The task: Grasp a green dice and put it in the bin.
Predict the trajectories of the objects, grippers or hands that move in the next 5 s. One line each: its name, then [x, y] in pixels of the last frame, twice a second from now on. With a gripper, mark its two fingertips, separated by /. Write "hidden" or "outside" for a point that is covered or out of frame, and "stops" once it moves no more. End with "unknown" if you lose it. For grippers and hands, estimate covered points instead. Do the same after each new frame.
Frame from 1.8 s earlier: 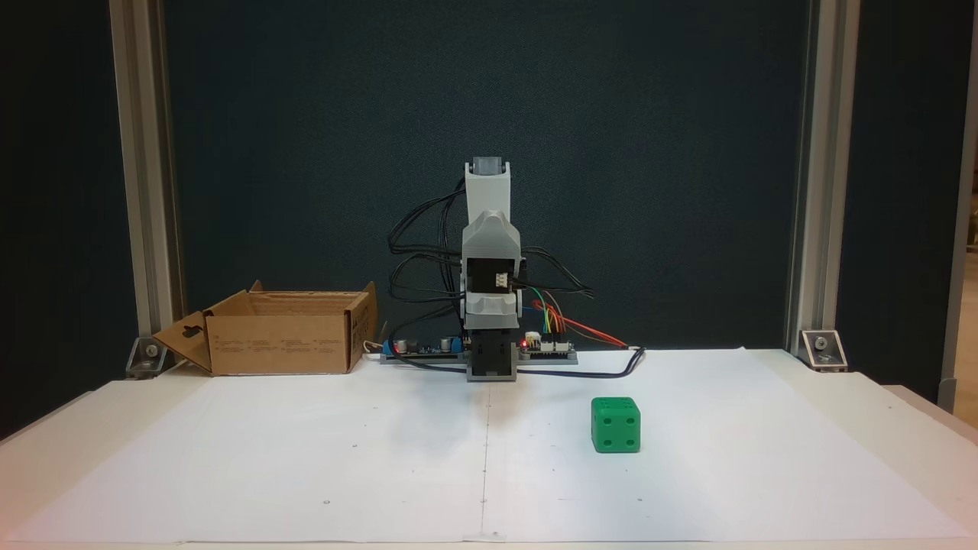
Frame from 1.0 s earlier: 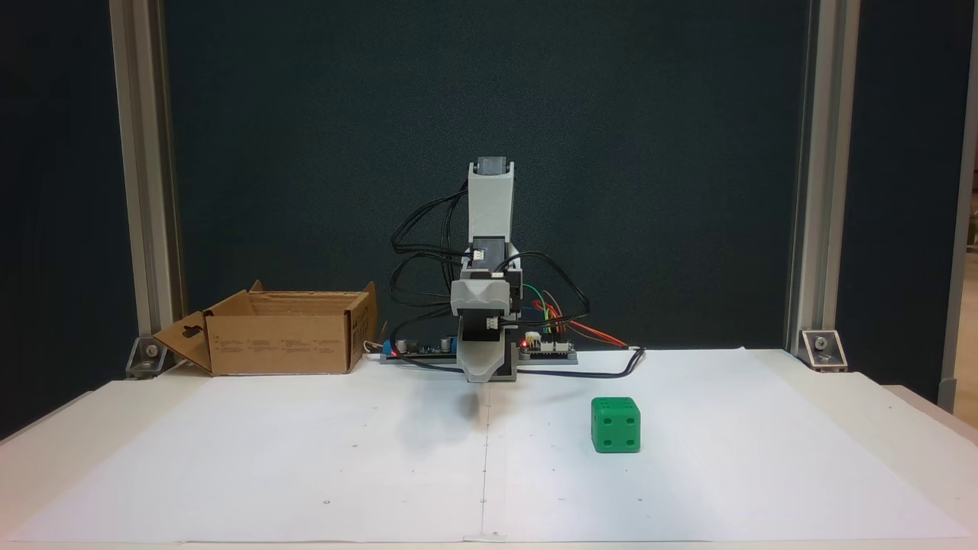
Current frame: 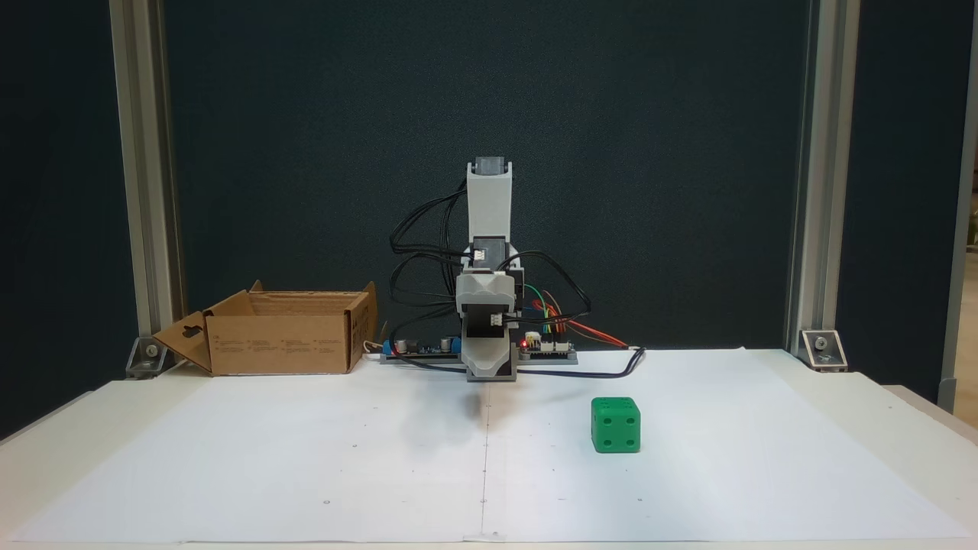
gripper: [487, 310]/[489, 367] [474, 267]/[478, 330] [497, 275]/[502, 317] [538, 319]/[543, 315] [599, 311]/[595, 308] [608, 329]/[603, 321] [612, 332]/[606, 324] [621, 380]/[617, 363] [622, 380]/[617, 363] [625, 390]/[619, 373] [629, 421]/[623, 399]

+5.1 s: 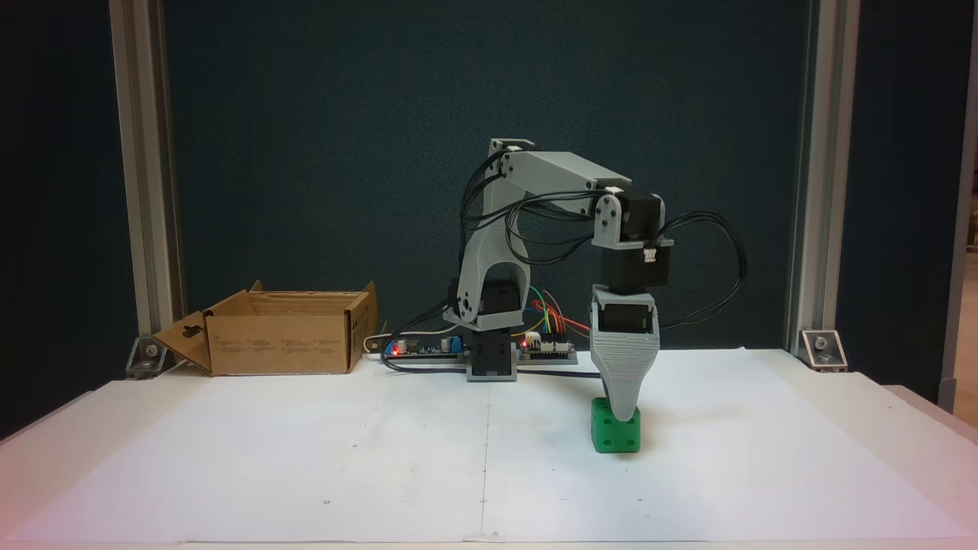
green dice: [616, 425] [616, 425] [616, 425] [612, 398] [585, 365] [459, 303] [334, 240] [296, 246] [296, 277] hidden hidden
gripper: [627, 431]/[621, 406] [614, 449]/[611, 420] [609, 457]/[608, 430] [613, 455]/[612, 439] [603, 382]/[605, 371] [538, 268]/[551, 270] [281, 232]/[314, 240] [282, 252]/[307, 255] [281, 296]/[306, 296] [270, 297]/[295, 299] [260, 278]/[304, 282]

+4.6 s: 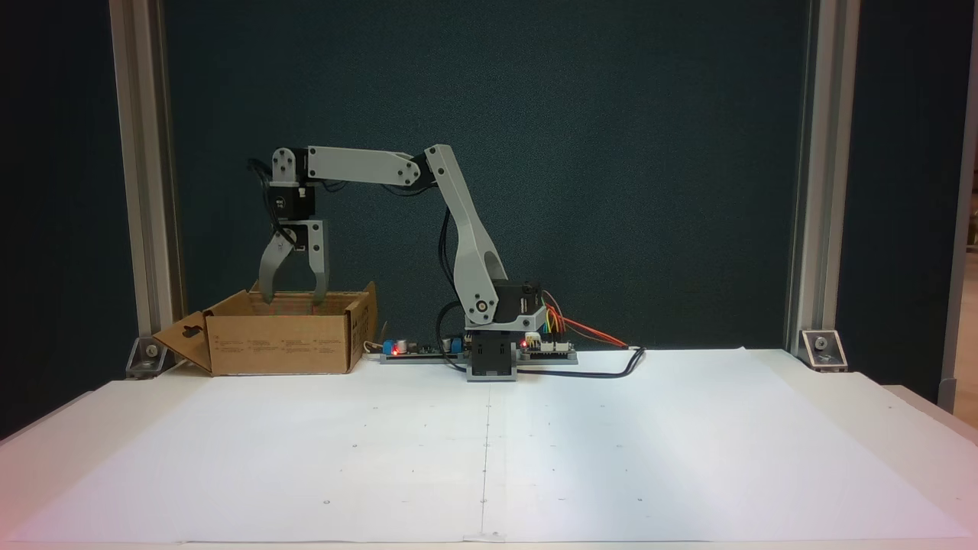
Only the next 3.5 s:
gripper: [271, 302]/[303, 303] [249, 249]/[295, 260] [303, 217]/[359, 242] [452, 292]/[472, 312] [455, 330]/[473, 364] [469, 301]/[483, 355] [474, 266]/[487, 328] [474, 260]/[486, 323]

